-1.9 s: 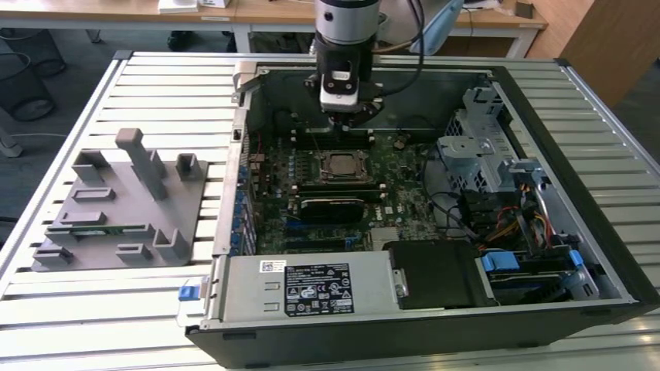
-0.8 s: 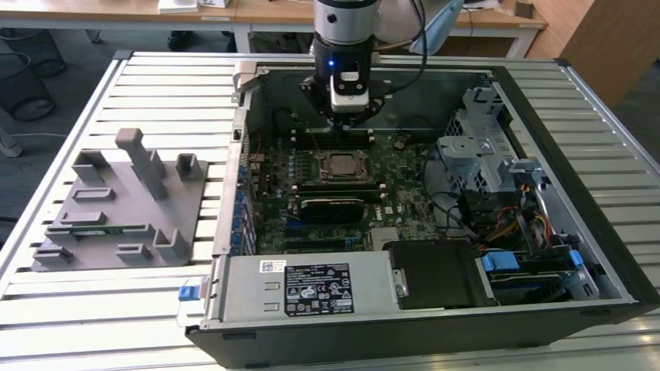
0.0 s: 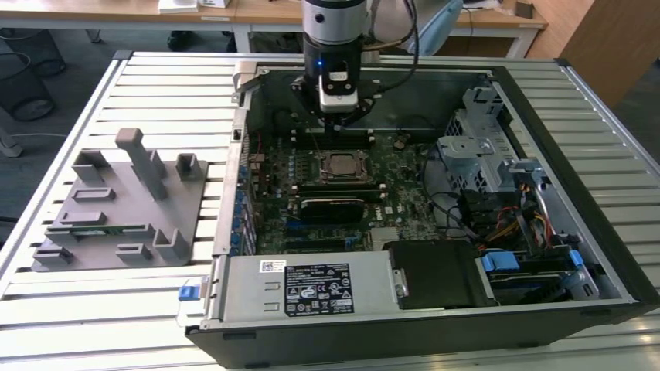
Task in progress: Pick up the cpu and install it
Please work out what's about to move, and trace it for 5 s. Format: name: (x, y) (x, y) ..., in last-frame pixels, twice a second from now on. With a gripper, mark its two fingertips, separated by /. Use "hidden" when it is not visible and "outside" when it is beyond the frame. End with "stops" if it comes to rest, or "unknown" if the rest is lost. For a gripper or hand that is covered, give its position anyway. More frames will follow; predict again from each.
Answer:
gripper: (330, 143)/(330, 143) (330, 143)/(330, 143) (330, 143)/(330, 143) (329, 143)/(329, 143) (328, 143)/(327, 143) (327, 143)/(327, 143) (325, 143)/(325, 143) (316, 143)/(316, 143) stops

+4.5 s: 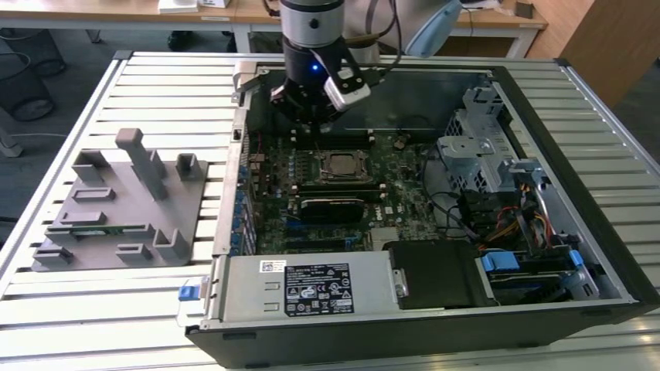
gripper: (314, 143)/(314, 143) (313, 143)/(313, 143) (309, 143)/(308, 143) (303, 143)/(303, 143) (300, 143)/(299, 143) (298, 140)/(298, 141) (298, 138)/(297, 138) (298, 136)/(298, 136) stops

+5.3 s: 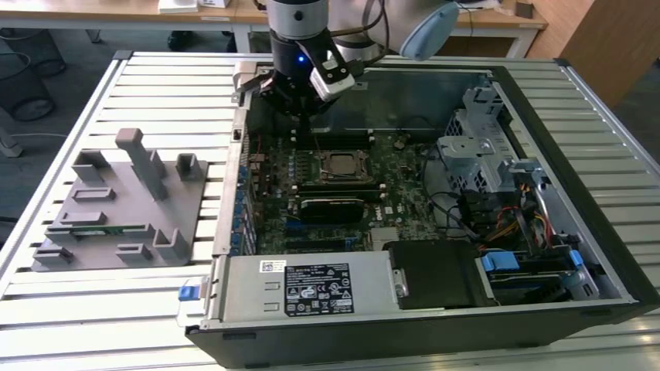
metal CPU socket lever: (316, 142) (317, 142) (319, 141) (322, 141) (325, 140) (329, 141) (334, 142) stops
gripper: (304, 135)/(304, 135) (307, 135)/(307, 135) (310, 135)/(310, 135) (313, 135)/(313, 135) (316, 135)/(316, 135) (319, 135)/(318, 135) (322, 135)/(321, 135) (325, 135)/(325, 135) (329, 135)/(329, 135) (332, 135)/(332, 135) (335, 135)/(335, 135)

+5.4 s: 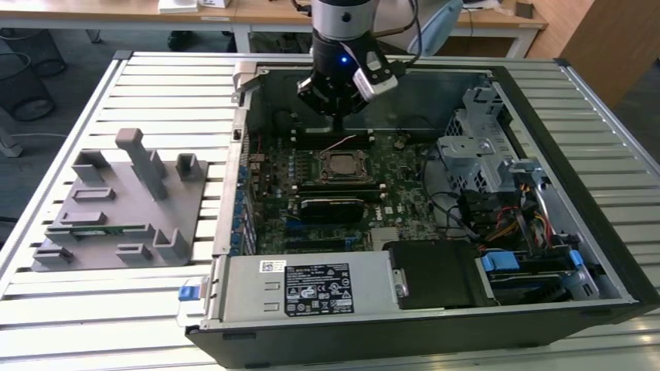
gripper: (336, 135)/(335, 135) (336, 135)/(336, 135) (337, 138)/(337, 138) (337, 140)/(337, 140) (338, 140)/(338, 140) (340, 141)/(339, 141) (340, 142)/(340, 142) stops

